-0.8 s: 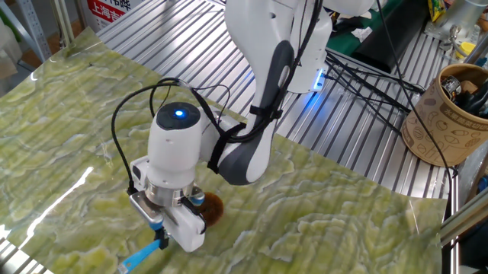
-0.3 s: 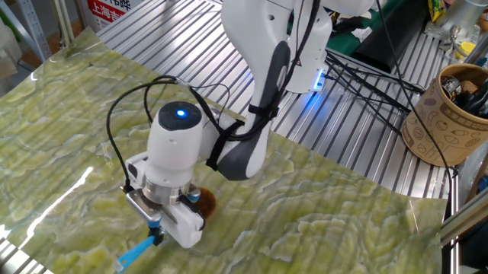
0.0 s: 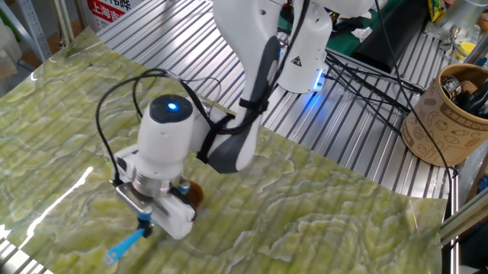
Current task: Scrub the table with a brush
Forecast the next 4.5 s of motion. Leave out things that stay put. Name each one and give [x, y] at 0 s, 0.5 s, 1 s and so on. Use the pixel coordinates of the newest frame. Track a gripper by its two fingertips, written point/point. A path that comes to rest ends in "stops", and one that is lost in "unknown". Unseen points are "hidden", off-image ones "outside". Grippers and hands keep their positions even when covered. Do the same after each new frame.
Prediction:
blue-handled brush with brown bristles: [158, 221] [143, 210] [140, 209] [153, 219] [168, 225] [176, 227] [175, 224] [174, 221] stops
gripper: [144, 232]/[147, 235] [125, 217]/[128, 219] [125, 220]/[128, 222] [141, 231]/[144, 234] [155, 238]/[157, 241] [163, 237]/[166, 240] [166, 236]/[168, 239] [166, 236]/[168, 239] [166, 236]/[168, 239] [166, 217]/[189, 245]

